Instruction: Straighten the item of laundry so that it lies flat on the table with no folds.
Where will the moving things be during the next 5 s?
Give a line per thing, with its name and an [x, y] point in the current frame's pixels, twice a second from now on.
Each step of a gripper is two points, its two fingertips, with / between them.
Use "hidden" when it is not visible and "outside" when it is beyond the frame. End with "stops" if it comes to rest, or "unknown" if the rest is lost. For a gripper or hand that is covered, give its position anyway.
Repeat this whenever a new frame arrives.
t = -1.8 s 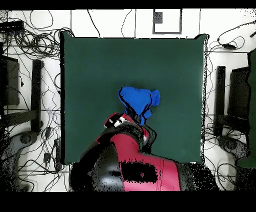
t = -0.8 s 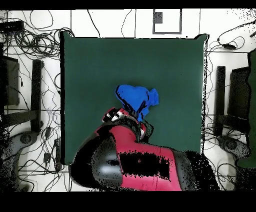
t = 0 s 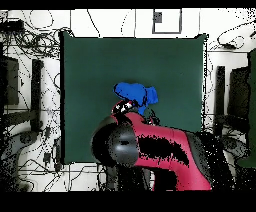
blue printed T-shirt: [136, 101] [139, 102] [146, 103] [148, 102] [148, 98] [146, 96] [145, 94] [145, 93] [145, 92] stops
gripper: [141, 108]/[141, 108] [158, 107]/[158, 107] [175, 106]/[175, 106] [177, 99]/[177, 99] [178, 90]/[178, 90] [172, 90]/[172, 90] [167, 91]/[167, 91] [164, 89]/[164, 89] [168, 86]/[168, 86] [172, 86]/[172, 86] [168, 86]/[168, 86]

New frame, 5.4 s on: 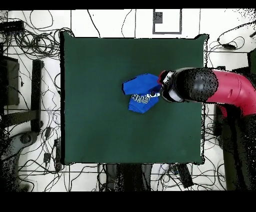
gripper: [170, 82]/[170, 82] [170, 80]/[170, 80] [169, 80]/[169, 80] [165, 78]/[173, 83] [165, 80]/[173, 86] [165, 79]/[173, 84] [163, 76]/[172, 81] [156, 74]/[165, 79] [155, 75]/[162, 83] [157, 80]/[162, 89] [160, 85]/[164, 94]

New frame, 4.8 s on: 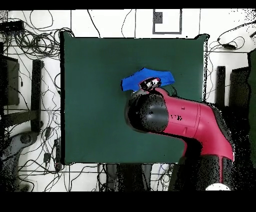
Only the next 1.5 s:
gripper: [159, 82]/[163, 92] [160, 85]/[165, 94] [158, 86]/[162, 95] [151, 89]/[155, 98]

